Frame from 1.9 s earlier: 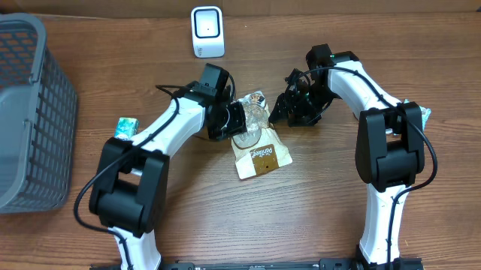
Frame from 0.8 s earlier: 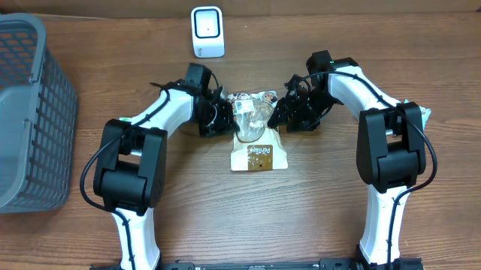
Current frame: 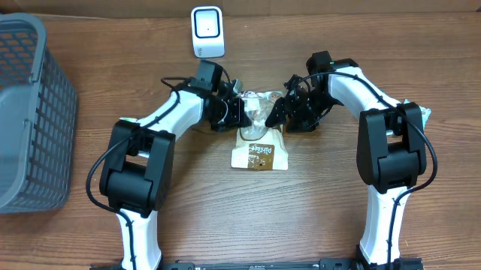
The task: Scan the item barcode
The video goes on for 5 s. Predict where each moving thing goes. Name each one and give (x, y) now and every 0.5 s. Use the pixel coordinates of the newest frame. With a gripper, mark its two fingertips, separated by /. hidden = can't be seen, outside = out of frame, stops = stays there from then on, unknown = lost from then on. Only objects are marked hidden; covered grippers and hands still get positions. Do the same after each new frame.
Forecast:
beige and brown snack pouch: (260, 130) (262, 130) (256, 131) (255, 132) (255, 134) (254, 138) (253, 141) (249, 142) (245, 143) (244, 143) (254, 141)
robot's left gripper: (249, 123)/(249, 123) (244, 130)/(245, 130) (244, 130)/(244, 130) (244, 130)/(244, 130) (240, 120)/(240, 119) (256, 116)/(256, 116) (253, 125)/(253, 125) stops
robot's right gripper: (270, 127)/(288, 131) (280, 123)/(299, 130) (262, 128)/(270, 131) (267, 131)/(273, 134) (260, 138)/(265, 138) (260, 140)/(267, 140) (260, 135)/(275, 135) (278, 136)/(296, 140) (253, 143)/(265, 148) (251, 151)/(259, 154) (272, 140)/(280, 145)

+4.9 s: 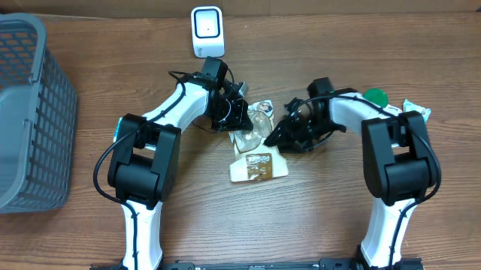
beige and brown snack pouch: (254, 141) (256, 141) (257, 144) (258, 142) (262, 119) (265, 96) (262, 74) (250, 51) (239, 29) (232, 15) (230, 15)
robot's left gripper: (250, 126)/(250, 126) (250, 127)/(250, 127) (250, 127)/(250, 127) (208, 86)/(209, 86) (127, 84)/(137, 78) (97, 96)/(134, 81) (93, 96)/(131, 82) stops
robot's right gripper: (269, 145)/(277, 150) (265, 141)/(275, 146) (261, 144)/(264, 146) (270, 148)/(271, 148) (277, 102)/(277, 102) (280, 99)/(280, 98) (269, 80)/(269, 80) (254, 22)/(254, 22) (238, 7)/(238, 7) (240, 23)/(240, 23) (239, 21)/(239, 21)

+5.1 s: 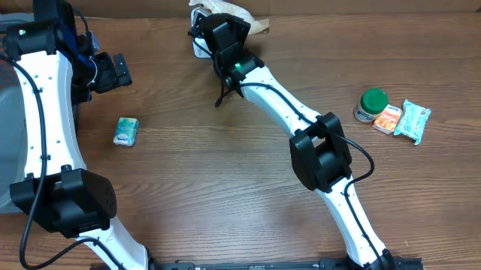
beige and brown snack pouch: (229, 15) hidden hidden hidden (422, 98) (415, 117) (406, 127) (411, 135) (415, 139) stops
robot's left gripper: (93, 96)/(130, 82) (93, 96)/(130, 82) (93, 96)/(130, 82) (93, 96)/(130, 82) (93, 96)/(130, 82) (93, 96)/(130, 82) (93, 96)/(130, 82) (93, 96)/(130, 82) (93, 96)/(130, 82) (93, 92)/(130, 76) (111, 105)/(121, 102)
robot's right gripper: (236, 22)/(236, 22) (232, 28)/(232, 28) (356, 29)/(357, 29) (406, 71)/(407, 72) (421, 100)/(421, 100) (421, 120)/(424, 121) (397, 114)/(414, 121) (416, 93)/(450, 112) (377, 74)/(406, 90) (350, 79)/(384, 88) (353, 81)/(388, 89)

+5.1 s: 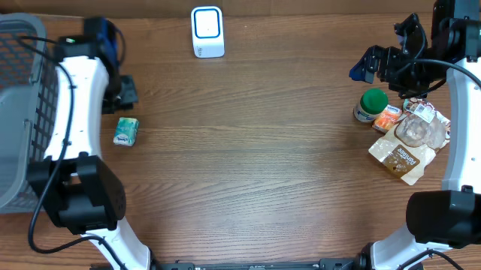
small teal tissue pack: (126, 131) (126, 131) (128, 131) (148, 131) (205, 136) (228, 138) (228, 137) (228, 137) (228, 136) (230, 133) (231, 130)
robot's left gripper: (115, 111)/(125, 110) (107, 122)/(132, 122) (120, 131)/(142, 131) (141, 131)/(159, 131) (210, 132)/(224, 133) (198, 112)/(215, 109) (155, 103)/(180, 97) (141, 101)/(170, 93) (133, 101)/(169, 92) stops
robot's right gripper: (353, 81)/(388, 89) (353, 81)/(389, 89) (353, 81)/(389, 90) (353, 82)/(389, 90) (353, 82)/(388, 90) (345, 75)/(379, 85) (297, 96)/(315, 99) (244, 125)/(258, 126) (221, 142)/(231, 142) (222, 153)/(231, 152) (244, 144)/(257, 143)

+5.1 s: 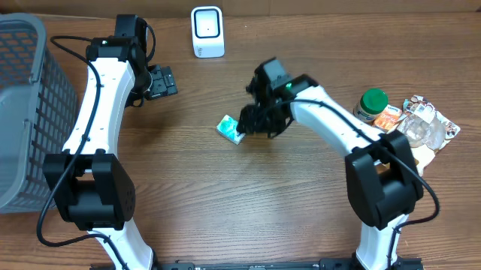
small teal tissue pack: (232, 129) (232, 130) (232, 130) (237, 144) (240, 156) (238, 155) (236, 151) (235, 149) (235, 150) (232, 136) (233, 106)
robot's right gripper: (243, 133)/(257, 132) (227, 103)/(234, 103) (226, 114)/(232, 114) (222, 153)/(228, 150) (259, 139)/(266, 138) (252, 151)/(258, 151) (241, 132)/(248, 131) (246, 142)/(256, 140) (243, 155)/(252, 153) (246, 157)/(246, 157) (249, 99)/(249, 100)

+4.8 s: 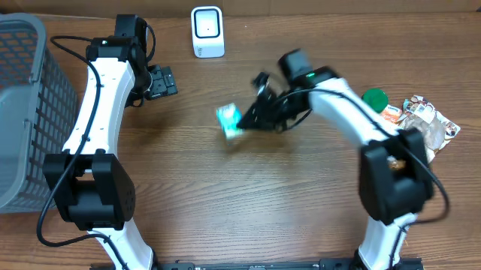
small teal tissue pack: (230, 121) (236, 88) (239, 77) (239, 81) (240, 84) hidden (206, 9) hidden hidden hidden (242, 13)
robot's right gripper: (242, 130)/(242, 130) (250, 91)/(250, 91) (248, 74)/(248, 74) (246, 68)/(246, 68) (246, 101)/(246, 102) (236, 1)/(237, 1) (223, 14)/(223, 14) (221, 31)/(221, 31) (220, 31)/(220, 31) (225, 21)/(225, 20) (284, 41)/(284, 41)

